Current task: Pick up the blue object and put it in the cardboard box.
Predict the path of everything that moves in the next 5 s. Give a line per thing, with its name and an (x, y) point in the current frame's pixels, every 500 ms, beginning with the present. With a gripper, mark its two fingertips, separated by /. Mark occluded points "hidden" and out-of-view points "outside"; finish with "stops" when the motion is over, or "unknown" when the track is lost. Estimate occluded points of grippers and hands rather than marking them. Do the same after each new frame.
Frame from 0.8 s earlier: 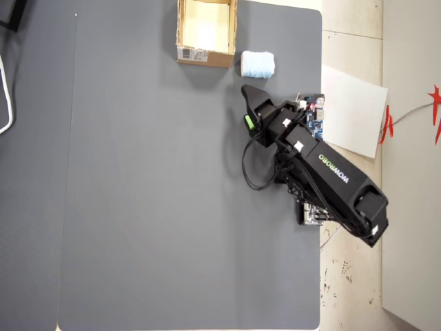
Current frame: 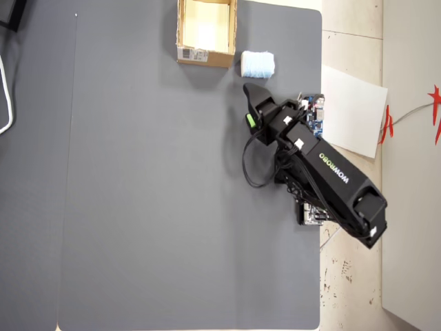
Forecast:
light blue thread spool: (258, 65) (258, 65) (258, 65) (258, 65) (258, 66) (259, 59) (245, 40) (221, 17) (207, 11) (201, 19) (203, 30)
black robot gripper: (245, 84)/(246, 88) (249, 68)/(250, 84) (254, 53)/(254, 80) (256, 45)/(257, 77) (256, 51)/(256, 76) (258, 45)/(258, 68) (243, 25)/(246, 48) (218, 1)/(223, 22) (205, 1)/(213, 15) (197, 0)/(207, 12) (192, 34)/(204, 46)

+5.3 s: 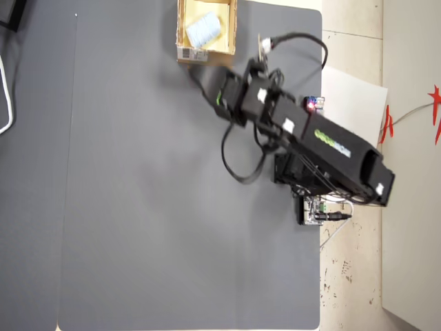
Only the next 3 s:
black robot gripper: (188, 68)/(201, 79) (200, 127)/(206, 130) (212, 148)/(215, 148) (215, 149)/(217, 150) stops

